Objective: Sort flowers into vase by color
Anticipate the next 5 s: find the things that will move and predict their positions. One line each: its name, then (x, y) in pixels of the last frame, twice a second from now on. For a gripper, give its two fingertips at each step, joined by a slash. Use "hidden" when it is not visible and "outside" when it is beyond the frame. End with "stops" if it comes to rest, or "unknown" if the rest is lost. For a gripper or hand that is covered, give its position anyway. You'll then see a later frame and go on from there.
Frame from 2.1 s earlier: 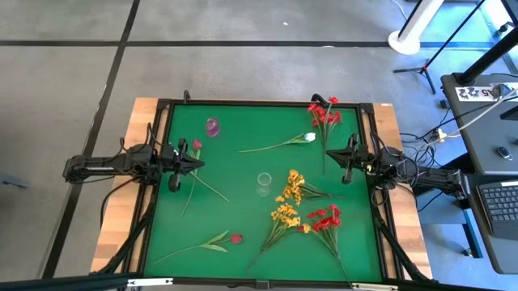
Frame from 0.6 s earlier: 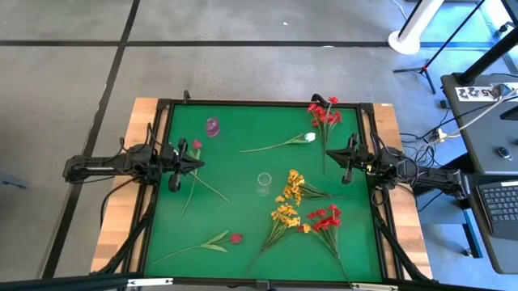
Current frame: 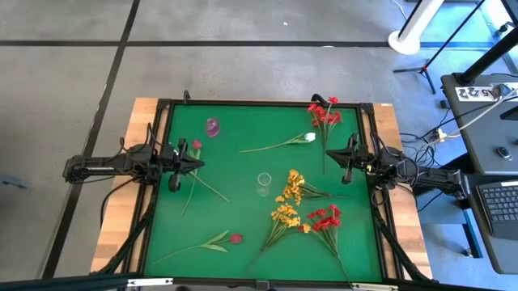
robot's right gripper: (326, 153)/(327, 153) (326, 153)/(327, 153) (326, 153)/(327, 153) (327, 152)/(327, 152) (329, 146)/(329, 146) (332, 138)/(332, 138) (327, 136)/(332, 133) (311, 149)/(315, 142) (319, 179)/(321, 170) (326, 194)/(327, 186) (324, 199)/(325, 193)

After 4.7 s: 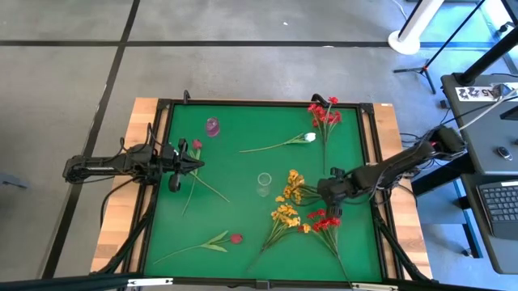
yellow flower bunch: (301, 188) (301, 187) (306, 144) (292, 142) (278, 137) (271, 146) (262, 162) (259, 164) (256, 163) stops
robot's right gripper: (325, 200)/(326, 192) (322, 195)/(322, 194) (314, 160)/(315, 159) (285, 157)/(285, 157) (268, 161)/(268, 160) (265, 165)/(265, 164) (265, 172)/(265, 161) (280, 171)/(282, 155) (315, 139)/(327, 131) (325, 140)/(339, 136) (319, 143)/(332, 139)

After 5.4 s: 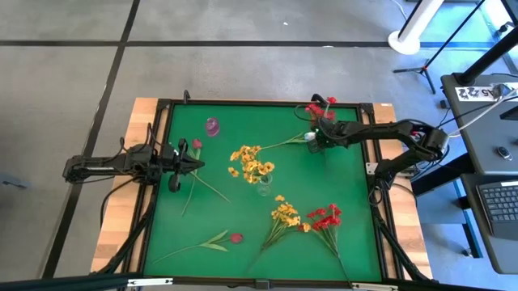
red flower bunch: (322, 122) (319, 112) (316, 103) (308, 108) (310, 105) (278, 104) (265, 103) (263, 105) (263, 104) (262, 104) (238, 97)
robot's left gripper: (204, 165)/(204, 165) (204, 165)/(204, 165) (204, 163)/(204, 163) (191, 162)/(191, 162) (186, 139)/(186, 139) (219, 119)/(219, 119) (257, 126)/(258, 130) (264, 114)/(266, 123) (267, 118)/(267, 123) (267, 121)/(267, 121) (232, 100)/(232, 100)
robot's right gripper: (324, 142)/(328, 140) (341, 127)/(342, 127) (318, 126)/(318, 126) (308, 132)/(308, 132) (305, 126)/(305, 126) (277, 123)/(277, 123) (270, 121)/(270, 121) (269, 125)/(269, 125) (268, 125)/(268, 125) (269, 128)/(269, 124) (281, 131)/(285, 117)

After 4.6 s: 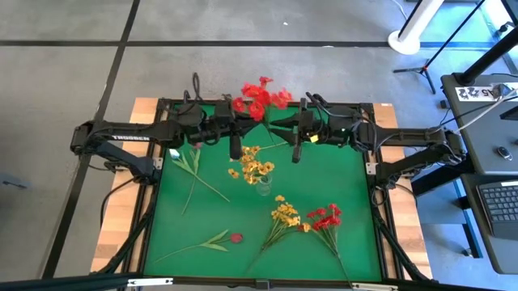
red flower bunch: (262, 103) (232, 95) (208, 89) (200, 86) (200, 85) (206, 86) (216, 86) (220, 86) stops
robot's left gripper: (263, 118)/(263, 118) (225, 99)/(225, 99) (205, 97)/(205, 97) (203, 95)/(203, 95) (204, 96)/(204, 96) (198, 97)/(203, 99) (193, 104)/(201, 108) (198, 156)/(205, 159) (184, 174)/(192, 174) (182, 174)/(190, 171) (182, 170)/(190, 166)
robot's right gripper: (270, 129)/(271, 123) (284, 131)/(287, 116) (288, 147)/(290, 135) (304, 151)/(307, 141) (305, 153)/(307, 143) (305, 153)/(307, 143) (305, 153)/(307, 143) (305, 154)/(307, 143) (305, 154)/(307, 144) stops

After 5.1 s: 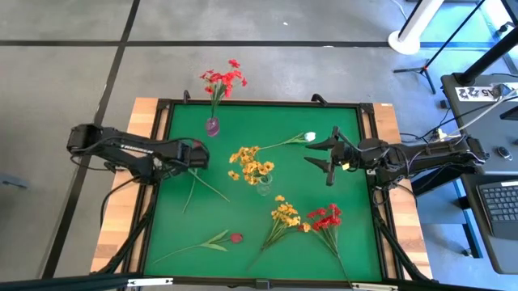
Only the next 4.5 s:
white tulip: (193, 171) (193, 169) (204, 148) (222, 137) (241, 129) (260, 121) (273, 129) (285, 138) (304, 137) (322, 136)
robot's left gripper: (182, 169)/(190, 165) (188, 163)/(189, 162) (205, 144)/(205, 144) (213, 110)/(213, 110) (239, 114)/(239, 114) (258, 121)/(258, 121) (280, 138)/(280, 138) (281, 142)/(281, 142) (267, 126)/(269, 130) (232, 124)/(238, 132)
robot's right gripper: (305, 158)/(306, 148) (305, 158)/(306, 148) (305, 158)/(306, 148) (305, 155)/(306, 145) (299, 159)/(297, 147) (282, 160)/(281, 147) (275, 158)/(274, 146) (274, 153)/(274, 151) (283, 145)/(283, 144) (300, 145)/(300, 145)

